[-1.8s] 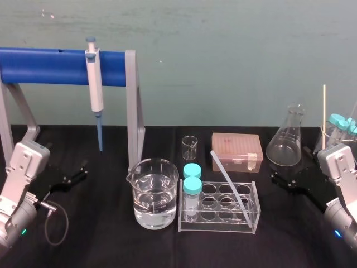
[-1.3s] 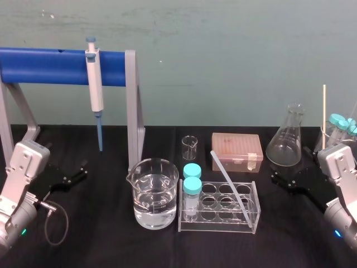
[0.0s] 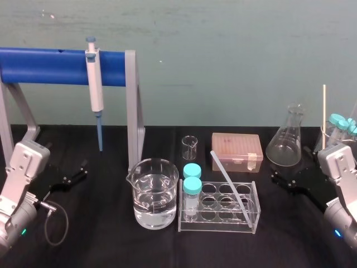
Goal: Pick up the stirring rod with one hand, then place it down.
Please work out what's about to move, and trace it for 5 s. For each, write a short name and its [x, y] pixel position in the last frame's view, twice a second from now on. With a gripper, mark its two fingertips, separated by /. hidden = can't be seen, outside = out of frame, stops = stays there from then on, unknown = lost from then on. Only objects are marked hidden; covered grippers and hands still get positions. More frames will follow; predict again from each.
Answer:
translucent white stirring rod: [233, 189] [233, 189] [233, 189] [233, 189] [233, 189] [233, 189] [234, 188] [236, 185] [241, 176] [253, 146] [266, 112]
robot's right gripper: [271, 167]/[302, 152] [271, 180]/[302, 163] [243, 197]/[269, 174] [214, 184]/[239, 162] [205, 178]/[231, 157] [207, 176]/[230, 158] [213, 172]/[225, 163] [219, 169]/[222, 167] [223, 158]/[225, 156] [247, 129]/[250, 127] [259, 92]/[261, 90]

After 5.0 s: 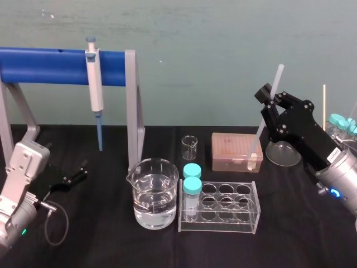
translucent white stirring rod: [266, 112] [266, 116] [266, 120] [266, 122] [266, 124] [266, 125] [265, 128] [264, 135] [263, 142] [262, 154] [257, 163]
robot's right gripper: [259, 92]/[261, 90] [258, 96]/[261, 94] [258, 98]/[260, 96] [257, 102]/[259, 100] [256, 104]/[258, 102] [256, 106]/[258, 104] [255, 108]/[257, 106] [254, 109]/[257, 107] [252, 117]/[254, 114] [251, 141]/[253, 139] [244, 142]/[246, 140]

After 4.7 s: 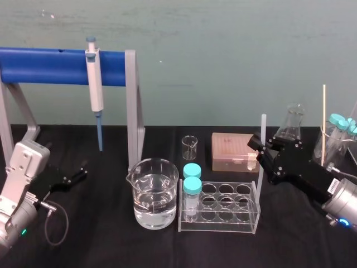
translucent white stirring rod: [262, 160] [255, 165] [248, 171] [242, 177] [241, 183] [241, 185] [241, 185] [238, 186] [234, 188] stops
robot's right gripper: [250, 141]/[252, 139] [239, 144]/[240, 142] [231, 152]/[233, 150] [229, 161]/[231, 159] [228, 167]/[230, 165] [227, 170]/[229, 168] [227, 171]/[228, 169] [226, 171]/[229, 168] [220, 176]/[231, 162] [246, 155]/[272, 139] [270, 175]/[299, 167]

